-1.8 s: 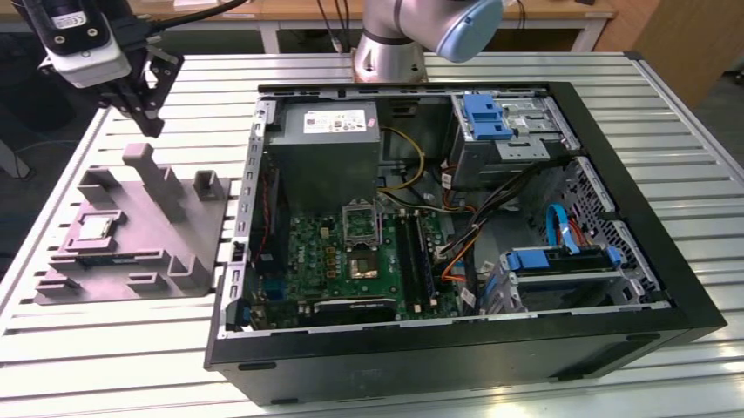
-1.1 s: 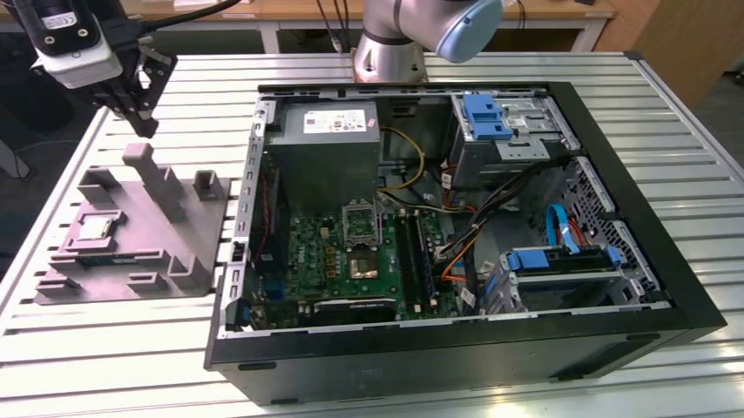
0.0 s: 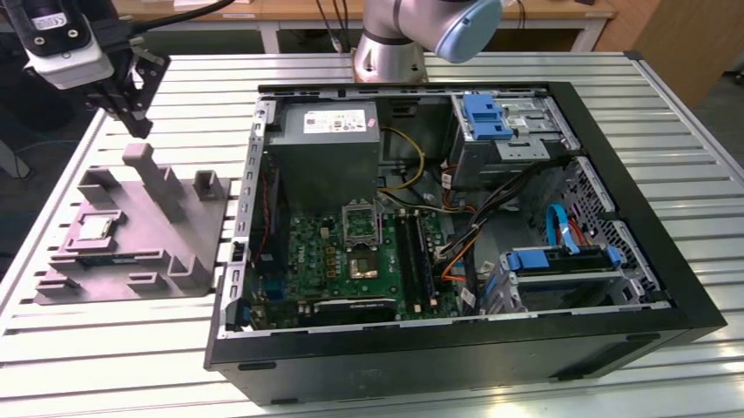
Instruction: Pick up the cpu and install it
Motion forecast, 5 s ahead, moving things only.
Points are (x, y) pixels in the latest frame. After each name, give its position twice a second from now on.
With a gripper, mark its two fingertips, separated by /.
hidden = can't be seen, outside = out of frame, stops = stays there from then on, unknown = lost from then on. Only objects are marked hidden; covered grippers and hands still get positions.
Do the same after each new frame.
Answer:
gripper: (147, 140)/(147, 140) (145, 140)/(144, 140) (142, 140)/(142, 140) (140, 141)/(139, 141) (138, 141)/(137, 141) (136, 141)/(135, 141) (133, 141)/(132, 141) (130, 142)/(130, 142) (127, 142)/(126, 142) (122, 142)/(122, 142) (116, 143)/(115, 143)

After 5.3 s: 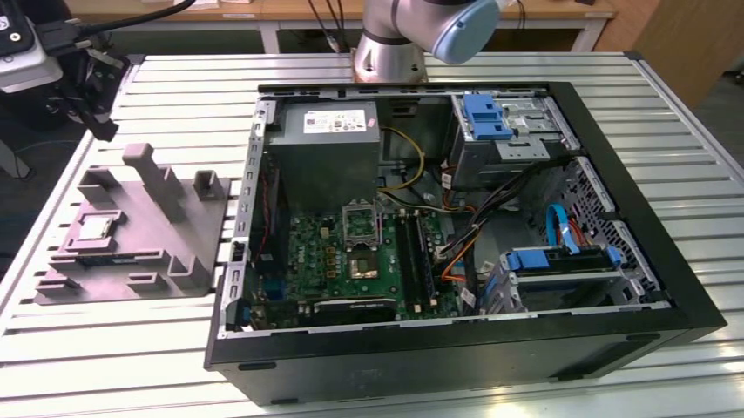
gripper: (113, 143)/(112, 143) (110, 143)/(110, 143) (109, 143)/(108, 143) (107, 143)/(107, 143) (105, 144)/(105, 144) (104, 144)/(103, 144) (102, 144)/(101, 144) (99, 144)/(99, 144) (96, 144)/(96, 144) stops

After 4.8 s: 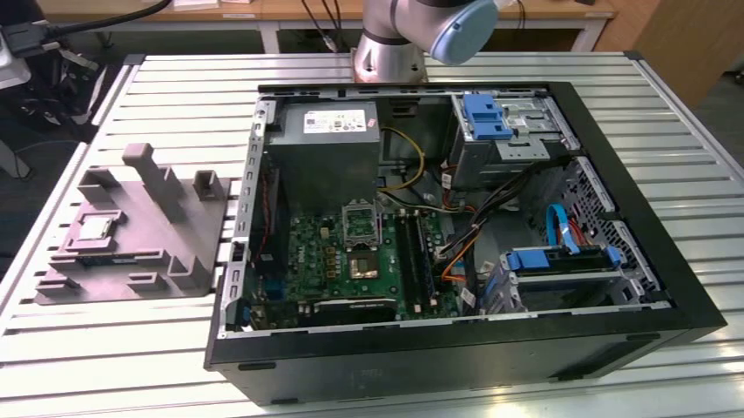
gripper: (92, 145)/(92, 145) (90, 145)/(89, 145) (87, 145)/(86, 145) (84, 145)/(83, 145) (82, 146)/(81, 146) (79, 146)/(79, 146) (77, 146)/(76, 146) (74, 147)/(73, 147) (71, 147)/(70, 147) (68, 148)/(67, 148) (64, 148)/(64, 148)

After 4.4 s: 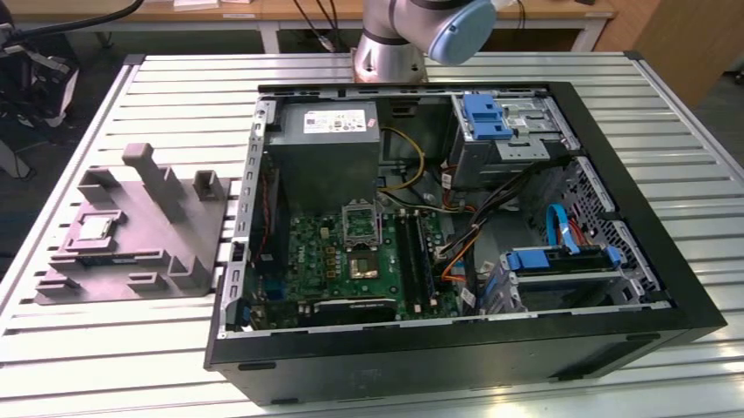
gripper: (68, 147)/(68, 147) (65, 148)/(64, 148) (60, 148)/(60, 148) (51, 149)/(50, 149) (45, 150)/(44, 150) (43, 150)/(42, 150) (43, 150)/(42, 150) (43, 150)/(42, 150) (50, 150)/(36, 150) (57, 150)/(27, 150) (62, 150)/(23, 152)

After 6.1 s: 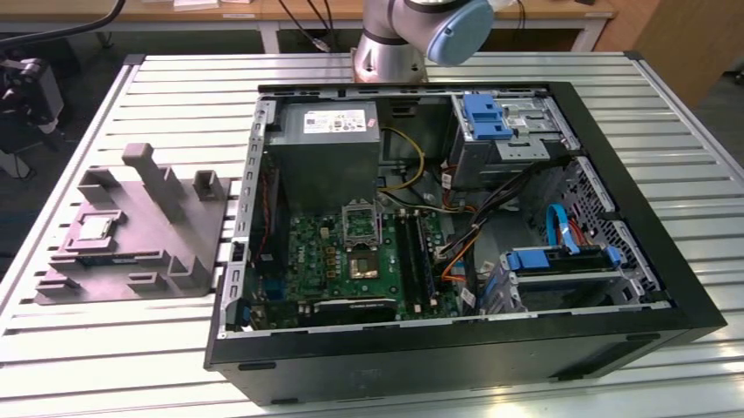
gripper: (62, 154)/(23, 157) (63, 154)/(23, 157) (64, 155)/(24, 158) (64, 156)/(25, 159) (65, 156)/(25, 160) (65, 157)/(26, 160) (66, 159)/(27, 162) (68, 160)/(29, 163) (69, 162)/(30, 165) (70, 163)/(32, 166) (71, 167)/(33, 170)

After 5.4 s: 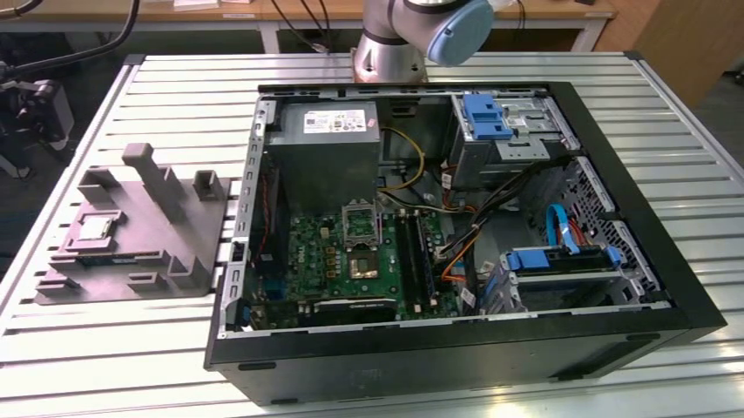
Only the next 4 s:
gripper: (72, 169)/(34, 172) (74, 173)/(37, 176) (75, 175)/(38, 178) (76, 176)/(38, 179) (79, 175)/(33, 179) (81, 175)/(32, 178) (82, 176)/(33, 180) (85, 180)/(37, 184) (85, 185)/(38, 189)

